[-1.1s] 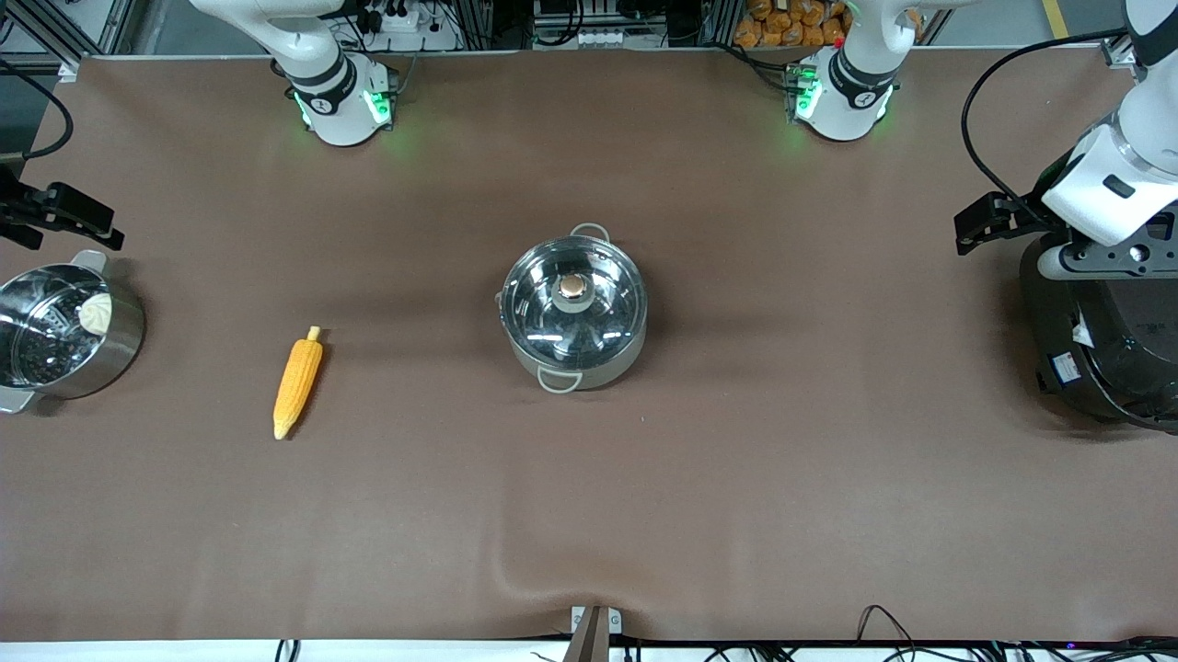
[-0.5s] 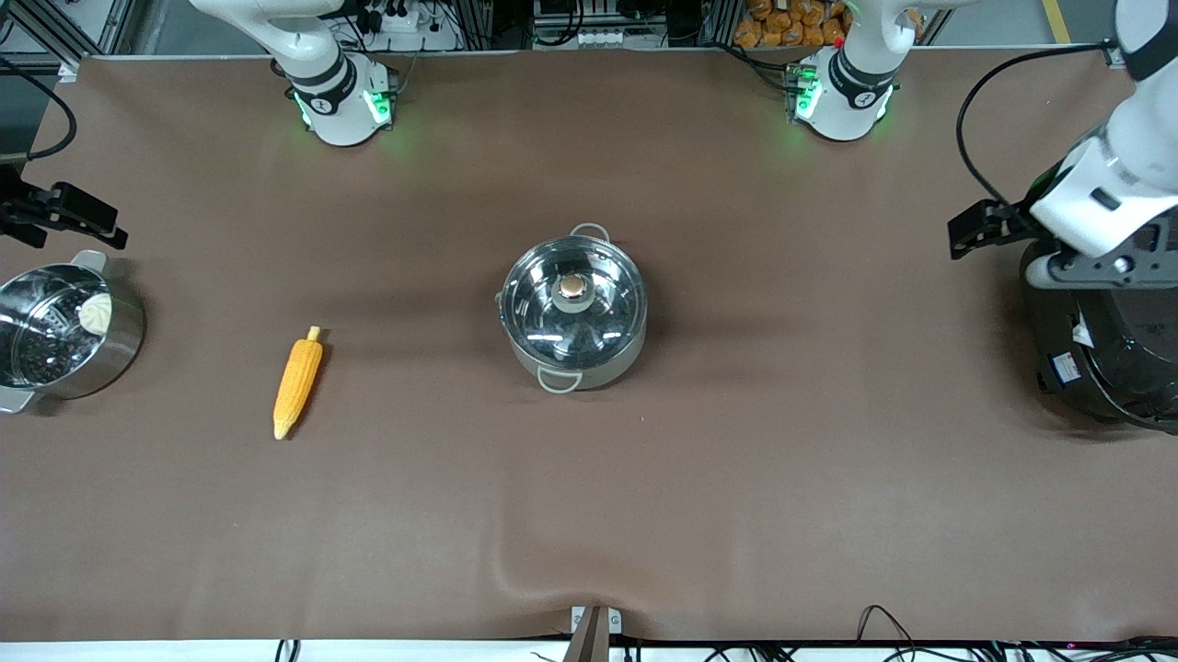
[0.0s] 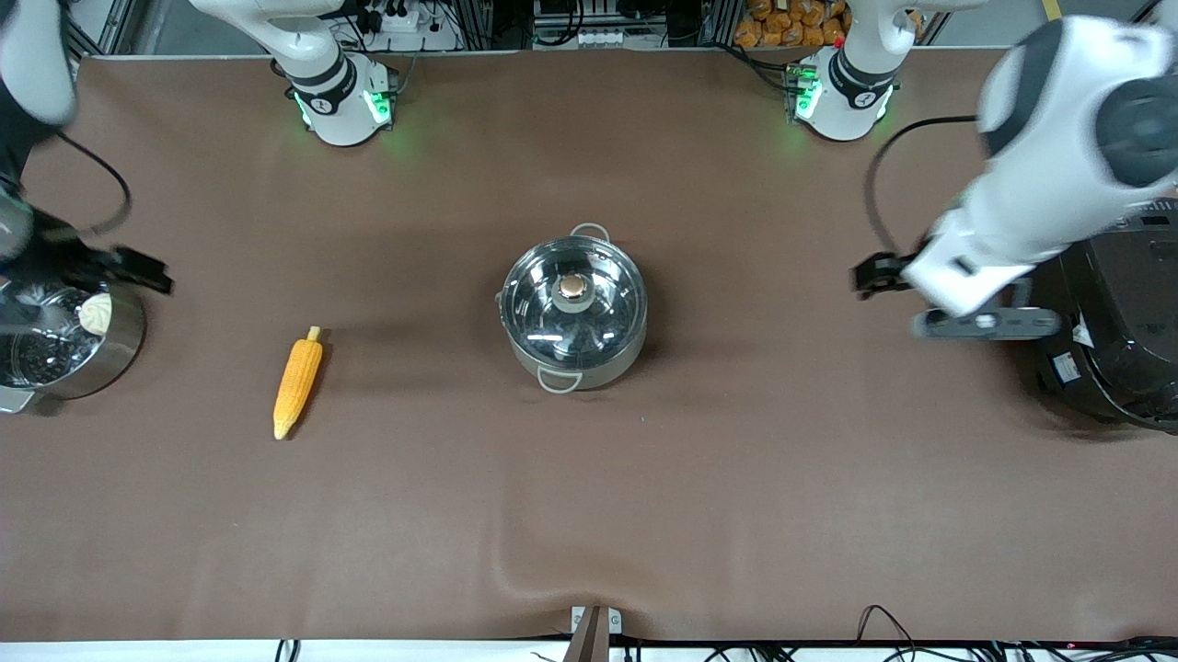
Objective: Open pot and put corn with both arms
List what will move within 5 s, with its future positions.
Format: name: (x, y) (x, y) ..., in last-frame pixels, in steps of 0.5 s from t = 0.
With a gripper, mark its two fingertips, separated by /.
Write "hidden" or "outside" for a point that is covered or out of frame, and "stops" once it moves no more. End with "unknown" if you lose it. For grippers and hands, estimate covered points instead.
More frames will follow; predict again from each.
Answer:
yellow corn cob: (296, 383) (296, 383) (296, 383) (296, 383) (296, 383) (296, 383) (295, 379) (277, 368) (310, 352) (407, 331) (517, 309)
glass pot lid with knob: (572, 300) (572, 300) (572, 300) (572, 300) (572, 300) (572, 300) (574, 298) (670, 313) (816, 353) (837, 364) (827, 369)
robot's left gripper: (864, 294)/(934, 293) (707, 313)/(767, 292) (582, 309)/(633, 282) (556, 306)/(605, 282) (547, 296)/(593, 275) (555, 297)/(589, 281) (559, 295)/(585, 283) (653, 297)/(683, 282) (820, 352)/(852, 341) (836, 371)/(865, 363) (822, 366)/(847, 359)
robot's right gripper: (102, 288)/(169, 289) (196, 354)/(251, 355) (241, 345)/(290, 351) (259, 352)/(306, 362) (272, 364)/(317, 373) (275, 366)/(318, 375) (288, 366)/(309, 369) (270, 354)/(289, 353) (292, 339)/(312, 334) (388, 310)/(405, 296) (480, 304)/(494, 285)

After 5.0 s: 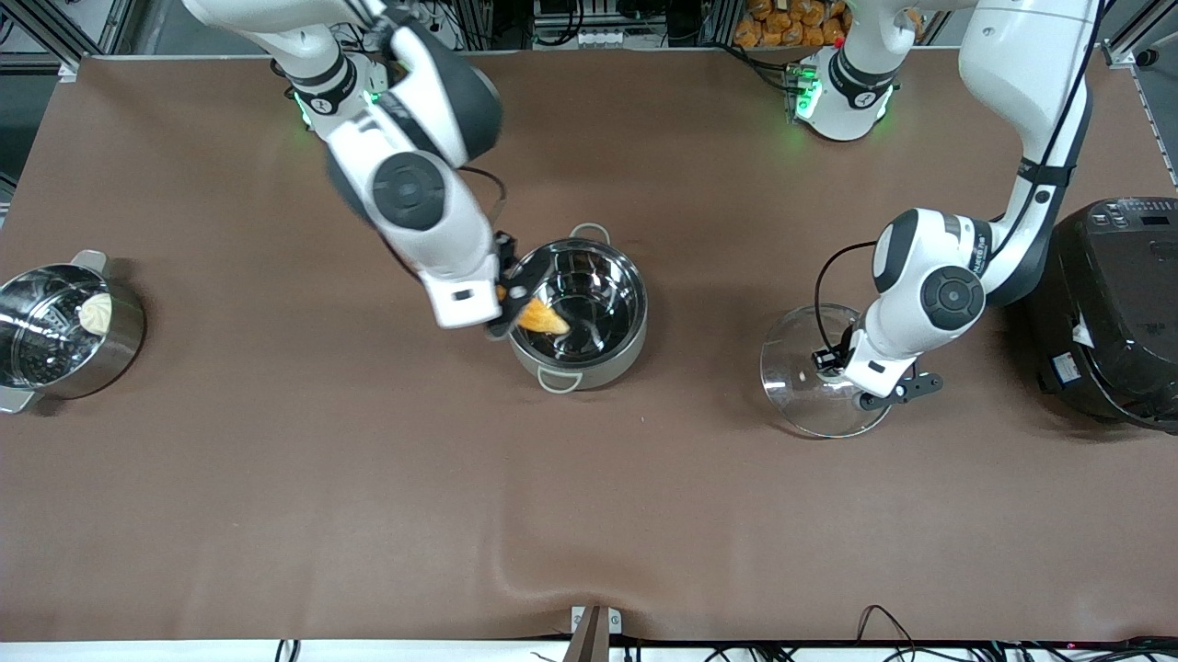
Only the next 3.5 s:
yellow corn cob: (525, 307) (543, 301) (562, 294) (567, 300) (572, 305) stops
robot's left gripper: (822, 367)/(848, 359) (815, 363)/(839, 356) (814, 378)/(861, 364) (870, 367)/(926, 350) (946, 319)/(1010, 299) (974, 288)/(1048, 275) (988, 271)/(1064, 256) (973, 263)/(1049, 253)
robot's right gripper: (486, 304)/(499, 285) (527, 306)/(535, 288) (543, 301)/(550, 283) (547, 301)/(556, 281) (537, 313)/(560, 273) (401, 328)/(445, 286) (282, 335)/(338, 300) (215, 297)/(285, 279)

